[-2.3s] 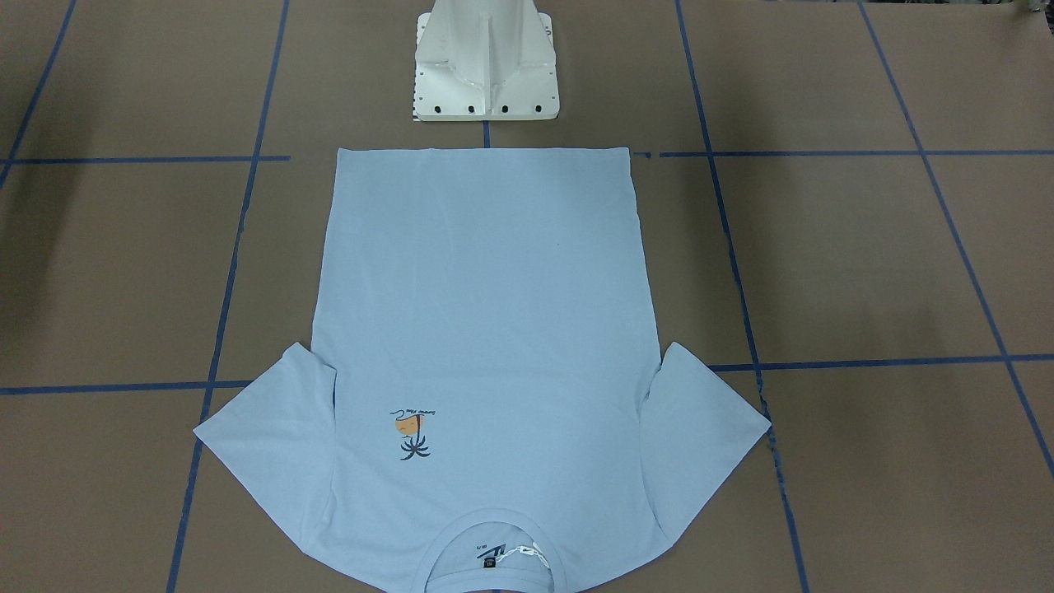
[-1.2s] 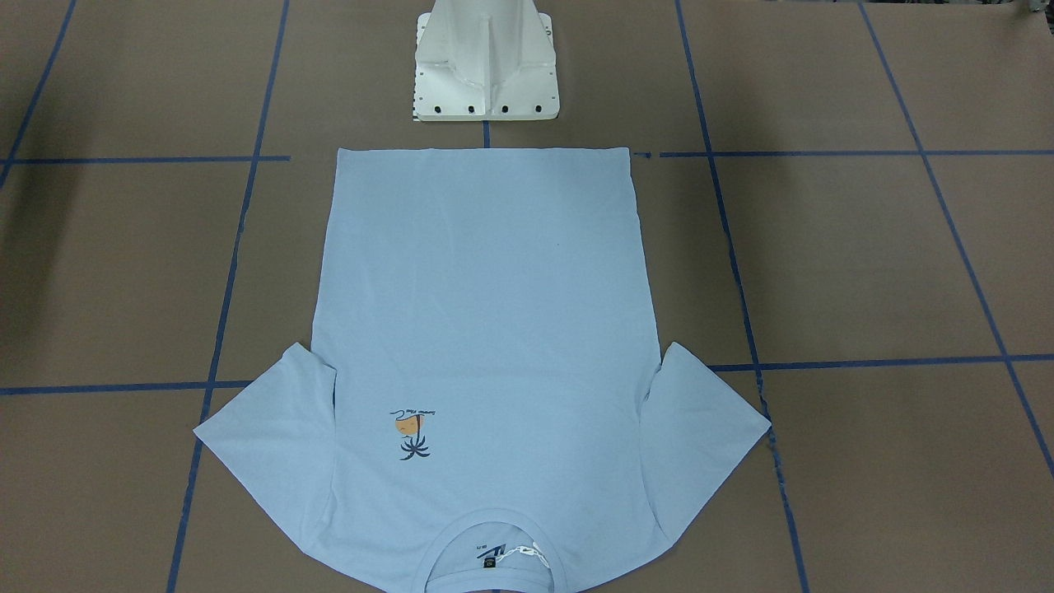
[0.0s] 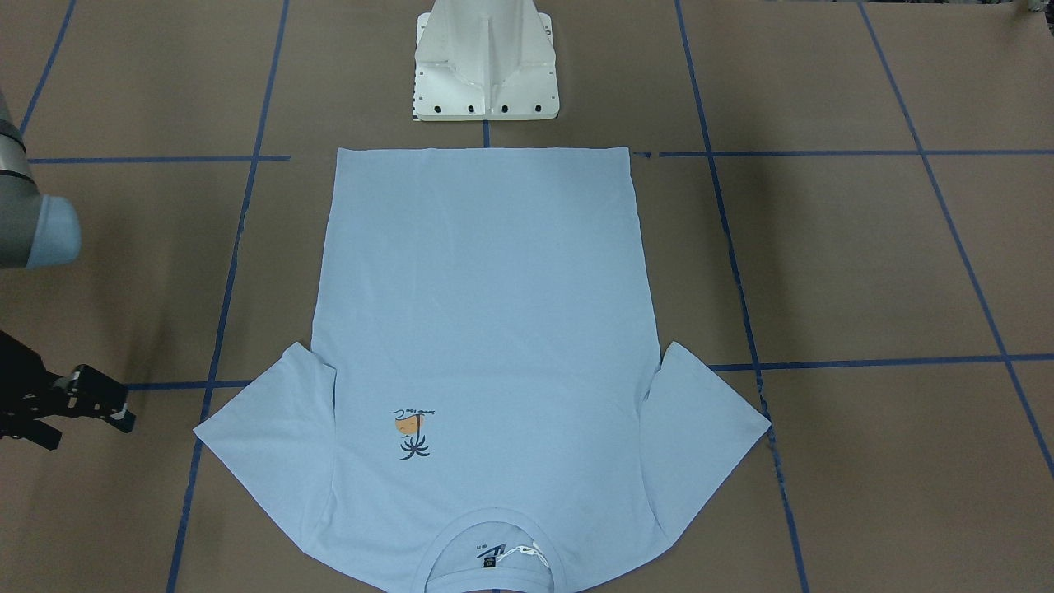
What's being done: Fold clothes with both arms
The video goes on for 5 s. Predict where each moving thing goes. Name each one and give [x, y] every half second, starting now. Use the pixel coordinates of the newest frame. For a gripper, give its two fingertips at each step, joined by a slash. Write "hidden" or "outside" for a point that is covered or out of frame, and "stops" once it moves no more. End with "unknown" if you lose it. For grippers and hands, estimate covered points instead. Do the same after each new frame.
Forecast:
robot's left gripper: outside outside outside outside outside outside outside outside outside outside/[1026, 288] [952, 382]/[887, 367]
robot's right gripper: [128, 427]/[59, 443] [206, 436]/[143, 447] [232, 431]/[188, 437] [230, 429]/[194, 434] [217, 434]/[212, 435] [238, 437]/[237, 437] [332, 440]/[331, 440] [386, 431]/[385, 431] [420, 424]/[383, 422] [362, 430]/[287, 433] [154, 441]/[66, 460]

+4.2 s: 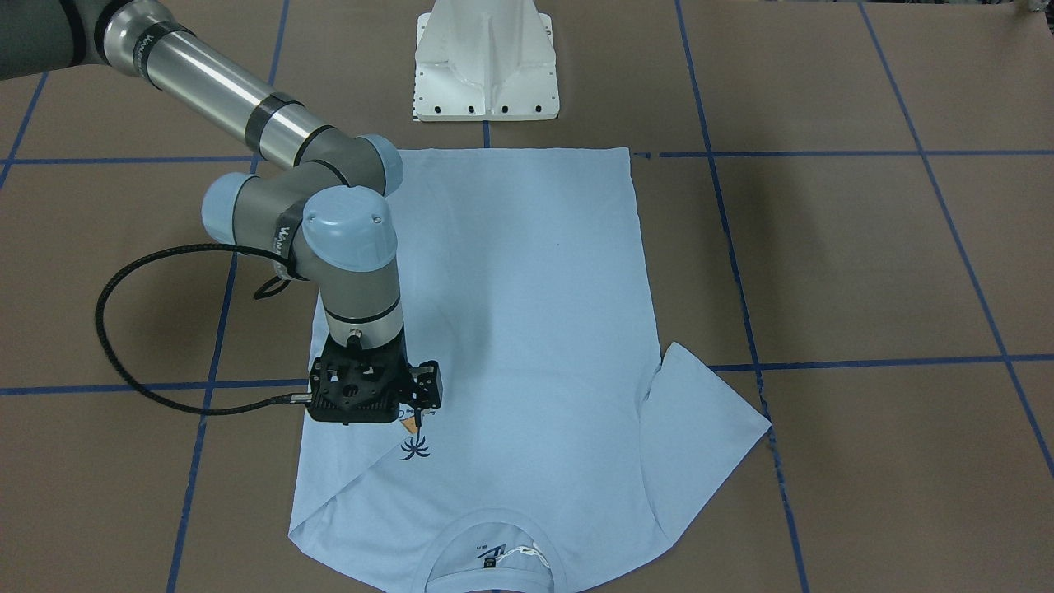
robot's left gripper: outside [1028, 352]/[955, 332] [904, 398]/[846, 387] [818, 421]/[774, 419] [790, 434]/[753, 433] [776, 430]/[740, 430] [763, 430]/[746, 430] [740, 433]/[739, 433] [647, 419]/[646, 419] [595, 418]/[594, 418] [605, 417]/[586, 418]
robot's right gripper: [413, 423]/[352, 422] [276, 439]/[194, 449] [53, 438]/outside outside outside outside outside outside outside outside outside

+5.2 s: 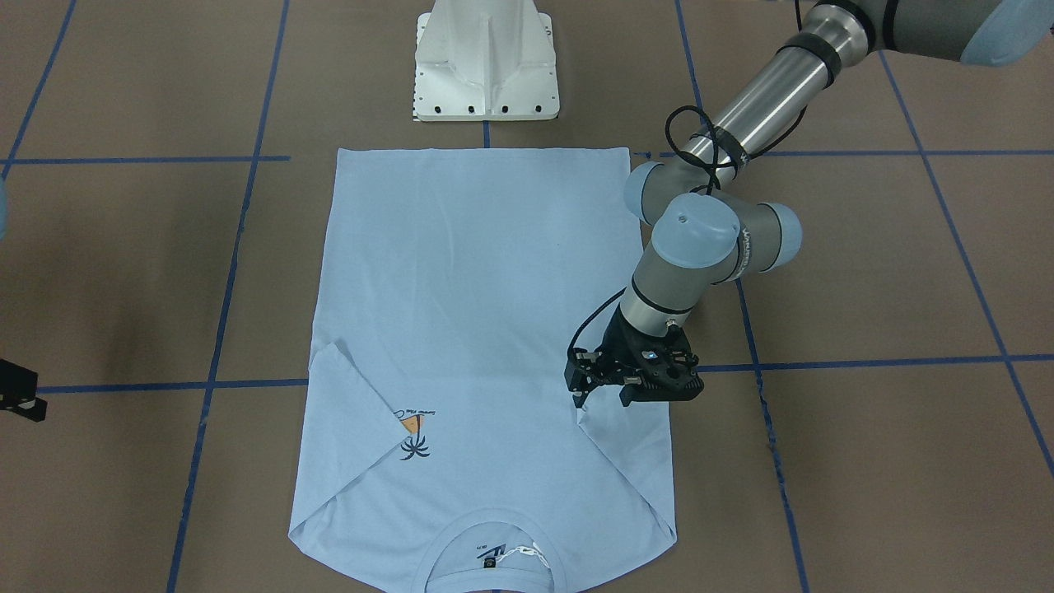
robot's left gripper: [617, 405]/[581, 406] [642, 342]/[588, 334] [642, 259]/[592, 246] [642, 174]/[599, 165] [630, 152]/[595, 148] [626, 154]/[602, 152] [630, 155]/[606, 154] [627, 155]/[608, 155] [615, 152]/[615, 152] [607, 144]/[607, 144] [605, 142]/[604, 142]
robot's right gripper: [39, 414]/outside [211, 313]/[139, 324] [306, 206]/[253, 212] [332, 148]/[285, 150] [337, 143]/[291, 145] [338, 143]/[292, 145] [338, 143]/[292, 145] [338, 144]/[292, 146] [339, 145]/[295, 144] [354, 153]/[322, 145] [362, 167]/[333, 156]

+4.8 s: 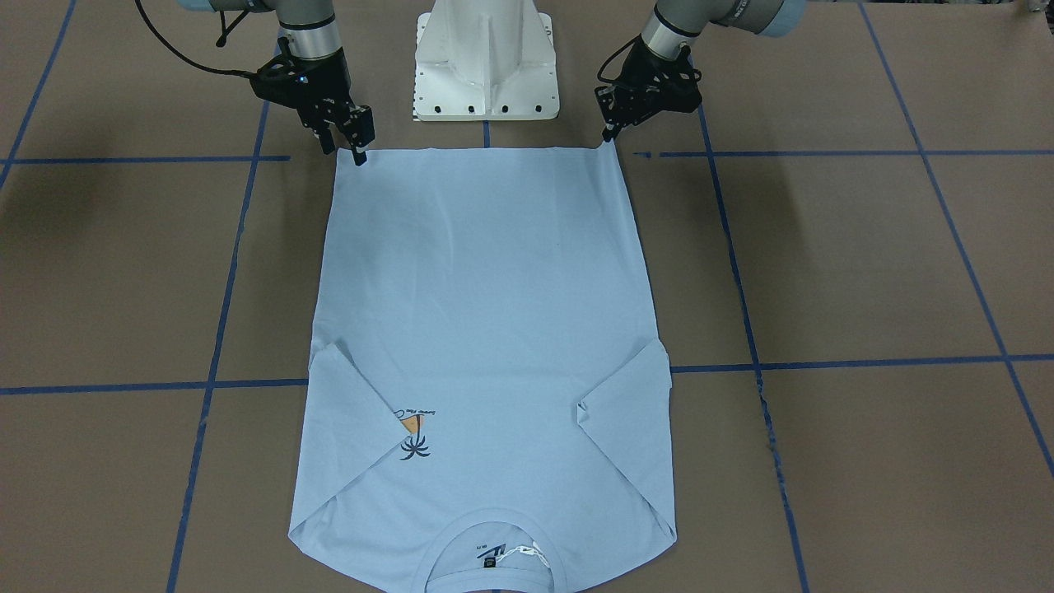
light blue T-shirt: [486, 374] [486, 374] [486, 374] [487, 336] [489, 290] [493, 293] [497, 301] [500, 330] [502, 358] stops
robot's left gripper: [606, 142]/[605, 142] [604, 141]/[604, 141] [604, 141]/[603, 141] [602, 133]/[601, 133] [606, 47]/[605, 47] [626, 26]/[626, 26] [669, 120]/[668, 120] [694, 221]/[693, 221] [691, 321]/[690, 321] [689, 381]/[689, 381] [690, 391]/[690, 391]
robot's right gripper: [361, 165]/[332, 155] [361, 166]/[333, 156] [358, 164]/[338, 157] [346, 152]/[345, 151] [327, 85]/[326, 85] [297, 82]/[296, 82] [294, 159]/[292, 159] [315, 250]/[314, 249] [320, 359]/[318, 359] [340, 413]/[339, 413] [339, 417]/[337, 416]

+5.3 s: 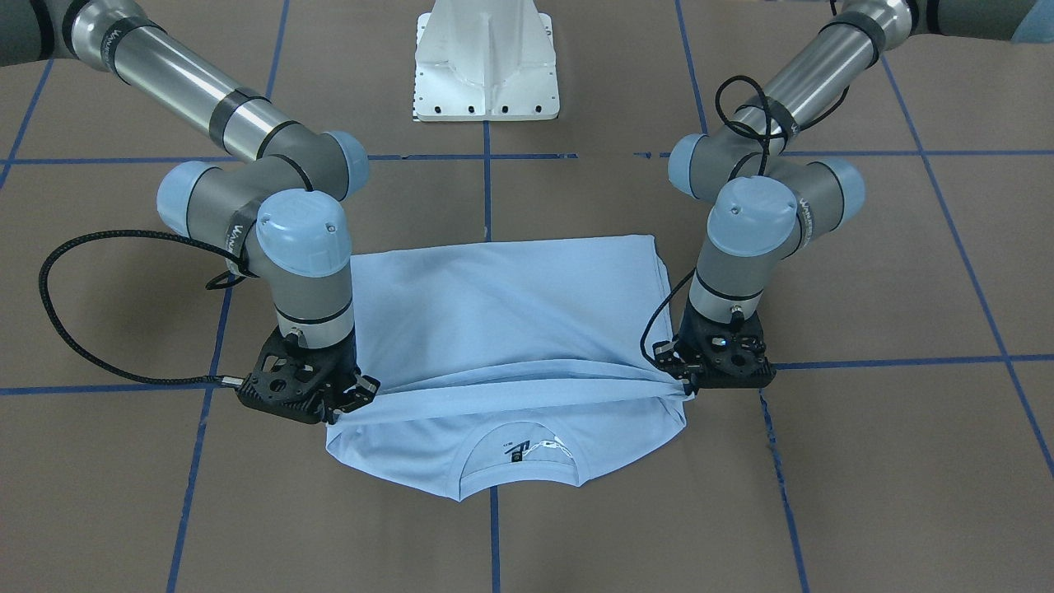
light blue T-shirt: [506, 361] [506, 361] [506, 361] [506, 361] [506, 361] [514, 362] [538, 364] [562, 367] [602, 399] [644, 422] [657, 428]
robot's left gripper: [690, 391]/[689, 391] [694, 374]/[663, 372] [683, 296]/[628, 289] [671, 263]/[622, 257] [651, 256]/[624, 252] [648, 246]/[640, 245] [673, 237]/[672, 237] [739, 305]/[738, 305] [802, 421]/[801, 421] [869, 494]/[867, 493] [870, 484]/[817, 474]
robot's right gripper: [333, 419]/[331, 418] [346, 423]/[308, 416] [360, 420]/[293, 410] [358, 421]/[291, 410] [357, 420]/[291, 409] [357, 420]/[291, 409] [359, 418]/[293, 408] [361, 418]/[295, 408] [364, 418]/[297, 408] [370, 417]/[303, 407] [444, 397]/[384, 386]

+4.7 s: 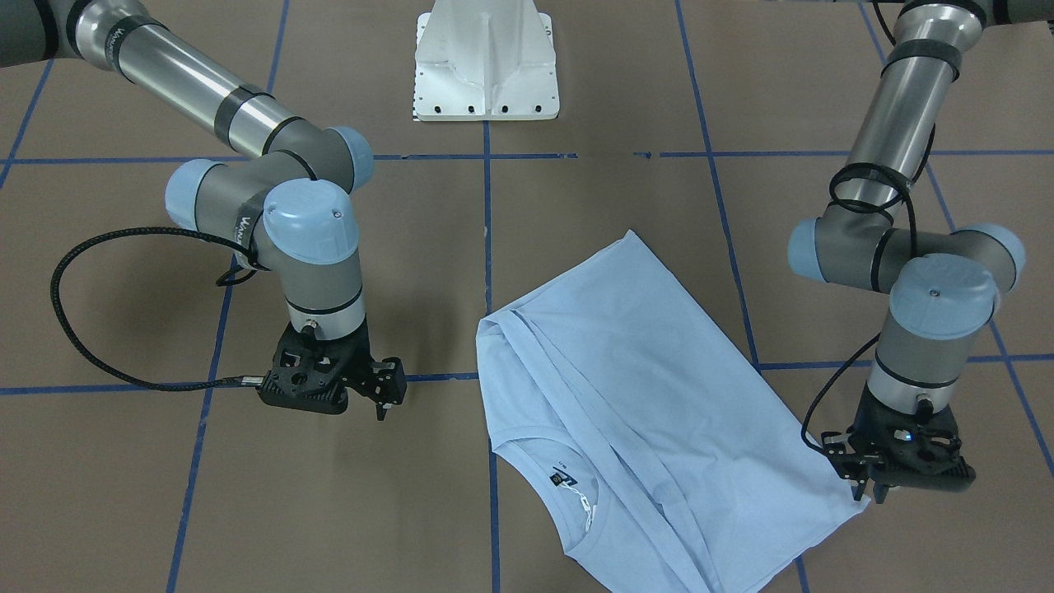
light blue T-shirt: [657, 428] [657, 428] [657, 428] [657, 428] [653, 427] [629, 418] [605, 410] [573, 389] [530, 350] [487, 312] [486, 311]
robot's left gripper: [874, 497]/[858, 495] [876, 479]/[807, 465] [879, 473]/[807, 458] [879, 472]/[807, 458] [879, 472]/[808, 457] [880, 470]/[808, 456] [874, 466]/[804, 453] [870, 465]/[800, 452] stops
robot's right gripper: [381, 415]/[316, 405] [474, 388]/[417, 377] [499, 369]/[462, 361] [501, 362]/[467, 356] [499, 362]/[467, 357] [486, 361]/[485, 360] [470, 352]/[469, 352] [394, 275]/[392, 274] [389, 191]/[388, 191] [395, 173]/[394, 173] [424, 163]/[388, 165]

